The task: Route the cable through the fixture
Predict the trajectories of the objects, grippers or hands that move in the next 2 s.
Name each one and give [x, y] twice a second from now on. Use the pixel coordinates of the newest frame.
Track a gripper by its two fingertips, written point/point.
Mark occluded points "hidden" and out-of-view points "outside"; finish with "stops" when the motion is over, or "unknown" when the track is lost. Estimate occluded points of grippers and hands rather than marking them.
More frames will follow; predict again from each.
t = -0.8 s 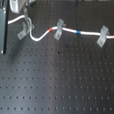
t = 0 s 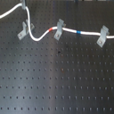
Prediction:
white cable: [46, 33] [48, 31] [48, 31] [50, 29] [53, 28]
robot gripper: [24, 9]/[25, 8] [20, 12]/[21, 11] [19, 15]/[21, 13] [21, 17]/[22, 15] [21, 21]/[22, 19]

